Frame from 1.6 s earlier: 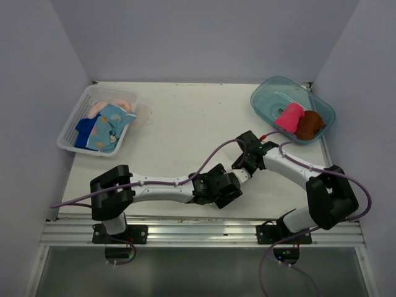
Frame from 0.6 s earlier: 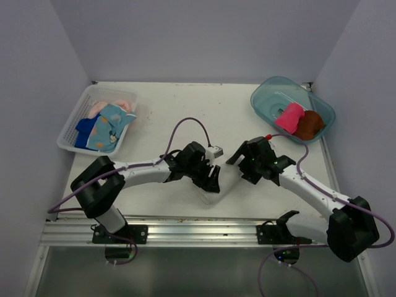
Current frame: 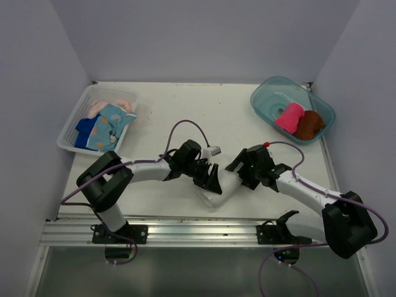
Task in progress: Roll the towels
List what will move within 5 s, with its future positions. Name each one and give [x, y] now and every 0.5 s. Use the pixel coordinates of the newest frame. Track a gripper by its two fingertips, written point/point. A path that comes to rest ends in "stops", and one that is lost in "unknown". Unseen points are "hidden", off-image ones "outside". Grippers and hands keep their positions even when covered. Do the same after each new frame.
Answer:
robot's left gripper: [215, 189]/[221, 192] [206, 182]/[220, 189] [215, 175]/[229, 192] [217, 180]/[230, 198] [217, 180]/[225, 190] [213, 178]/[219, 183] [216, 182]/[221, 184] [216, 182]/[220, 184] [207, 180]/[218, 184] [212, 168]/[228, 184] [211, 175]/[224, 193]
robot's right gripper: [226, 169]/[240, 181] [230, 170]/[237, 176] [231, 170]/[238, 176] [231, 170]/[238, 177] [231, 170]/[238, 177] [228, 163]/[243, 176] [227, 165]/[241, 178] [225, 166]/[238, 177] [227, 168]/[234, 174] stops

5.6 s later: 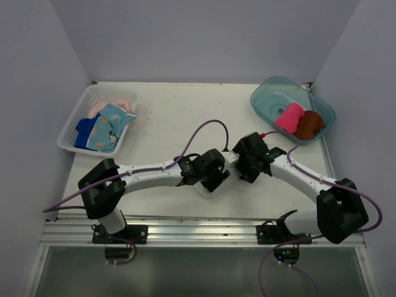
white rolled towel: [218, 183] [219, 184] [221, 184] [221, 184] [221, 181] [244, 136] [261, 106] [273, 88] [274, 96] [275, 104] [277, 104]
robot's left gripper: [211, 177]/[218, 186] [214, 180]/[220, 186] [215, 183]/[220, 186] [212, 182]/[222, 188] [196, 160]/[210, 166] [176, 145]/[190, 148] [176, 153]/[189, 156] [179, 159]/[192, 160] stops
robot's right gripper: [224, 164]/[239, 177] [223, 164]/[238, 177] [222, 166]/[236, 178] [223, 168]/[234, 176] [222, 163]/[233, 170] [243, 124]/[251, 132] [281, 78]/[288, 88] [277, 79]/[283, 88] [280, 92]/[286, 100] [278, 92]/[287, 103] [283, 91]/[295, 105]

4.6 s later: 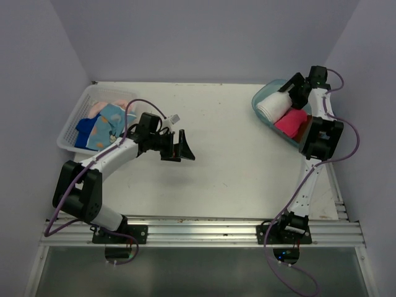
light blue polka-dot towel: [110, 127] [110, 127] [110, 127] [110, 127] [110, 127] [110, 127] [110, 127] [110, 127] [110, 129] [112, 123] [149, 126]
robot's left gripper: [181, 160]/[194, 158] [181, 159]/[194, 158] [180, 157]/[193, 156] [174, 157]/[189, 158] [170, 153]/[186, 153] [168, 134]/[185, 135] [139, 123]/[160, 120] [108, 116]/[123, 108] [109, 121]/[120, 115] [112, 109]/[112, 109] [109, 62]/[109, 62]
robot's right gripper: [279, 92]/[289, 104] [286, 90]/[298, 104] [297, 89]/[312, 103] [301, 86]/[309, 93] [289, 92]/[294, 98] [301, 66]/[314, 80] [249, 113]/[266, 120] [233, 136]/[252, 139] [235, 136]/[254, 140] [238, 136]/[258, 141] [241, 136]/[260, 142]

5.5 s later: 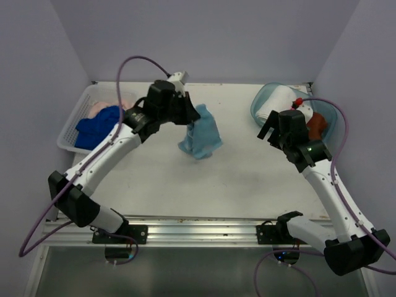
light blue polka-dot towel: [201, 134] [211, 157] [213, 161] [212, 161] [212, 161] [212, 161] [210, 160] [210, 154] [214, 144] [216, 140] [207, 146]
robot's left gripper: [199, 116]/[200, 116] [195, 132]/[210, 132] [184, 152]/[198, 151] [195, 149]/[195, 149] [182, 103]/[182, 103] [183, 132]/[197, 130] [199, 145]/[199, 145] [193, 122]/[193, 122] [184, 112]/[184, 112] [164, 116]/[164, 116] [165, 124]/[177, 125]
robot's right gripper: [263, 131]/[283, 140] [260, 142]/[281, 149] [220, 179]/[239, 179] [221, 185]/[221, 185] [234, 136]/[234, 136] [206, 180]/[223, 180] [209, 185]/[215, 184] [219, 168]/[219, 168] [244, 148]/[244, 148] [265, 130]/[265, 130] [246, 131]/[255, 132]

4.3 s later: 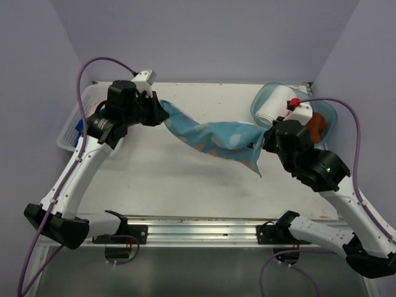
light blue polka-dot towel: [219, 137] [210, 144] [208, 146] [209, 147] [209, 147] [209, 147] [208, 146] [209, 146] [219, 131] [250, 127] [266, 134]
robot's left gripper: [168, 115]/[168, 115] [169, 123]/[169, 123] [157, 133]/[173, 131] [149, 150]/[161, 148] [145, 150]/[156, 147] [152, 143]/[153, 143] [148, 138]/[148, 138] [149, 142]/[149, 142] [147, 103]/[147, 103] [135, 74]/[135, 74] [170, 125]/[175, 123]
robot's right gripper: [266, 132]/[266, 132] [255, 129]/[255, 129] [243, 153]/[257, 156] [242, 162]/[257, 165] [244, 159]/[258, 163] [246, 164]/[260, 168] [248, 169]/[259, 173] [251, 168]/[251, 168] [271, 121]/[271, 121] [289, 97]/[289, 97] [279, 116]/[279, 116]

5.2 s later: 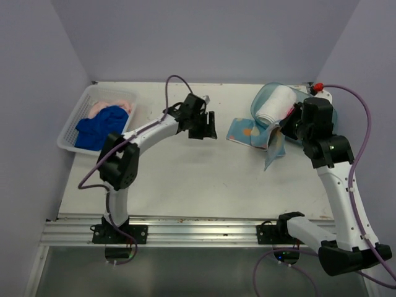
light blue polka-dot towel: [261, 137] [262, 144] [251, 149] [229, 154] [213, 162] [208, 167] [207, 168] [207, 168] [207, 168] [207, 166] [201, 144]
robot's left gripper: [203, 137]/[216, 137] [223, 134]/[235, 136] [232, 140]/[232, 140] [174, 131]/[174, 131] [154, 166]/[154, 166] [143, 155]/[143, 155] [144, 156]/[144, 156] [144, 156]/[144, 156] [144, 156]/[144, 156] [144, 156]/[144, 156] [144, 120]/[144, 120]
robot's right gripper: [283, 122]/[283, 122] [286, 142]/[286, 142] [287, 145]/[287, 145] [276, 151]/[276, 151] [262, 181]/[270, 187] [255, 181]/[266, 189] [247, 183]/[258, 190] [245, 201]/[255, 207] [244, 202]/[251, 206] [247, 204]/[247, 204] [264, 151]/[264, 151]

